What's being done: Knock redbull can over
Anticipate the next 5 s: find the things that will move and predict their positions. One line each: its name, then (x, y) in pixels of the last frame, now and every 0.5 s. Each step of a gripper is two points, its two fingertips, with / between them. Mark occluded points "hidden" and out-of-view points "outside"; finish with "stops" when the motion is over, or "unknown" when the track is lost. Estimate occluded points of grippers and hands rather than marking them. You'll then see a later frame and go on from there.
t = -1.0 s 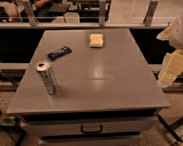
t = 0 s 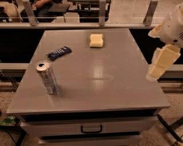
silver and blue Red Bull can: (47, 78) (47, 78) (47, 78) (47, 78) (47, 78) (47, 78) (47, 78) (47, 78) (47, 78) (47, 78) (55, 69)
robot gripper with yellow fingers: (150, 78)/(149, 34) (127, 80)/(129, 38) (108, 84)/(111, 41) (90, 86)/(94, 44) (72, 89)/(77, 46) (58, 91)/(63, 49) (52, 92)/(57, 51) (46, 92)/(51, 53) (39, 90)/(44, 57) (37, 81)/(42, 64) (45, 71)/(50, 57)

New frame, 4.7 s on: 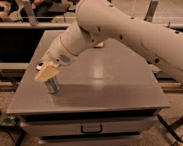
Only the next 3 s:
silver and blue Red Bull can: (48, 77) (58, 66) (67, 60) (75, 59) (80, 62) (76, 75) (71, 88)
robot gripper with yellow fingers: (37, 80)/(43, 64) (49, 67)/(53, 53) (59, 63)/(60, 48) (68, 64)/(66, 48) (74, 67)/(71, 51) (77, 72)/(71, 46) (81, 77)/(71, 41)

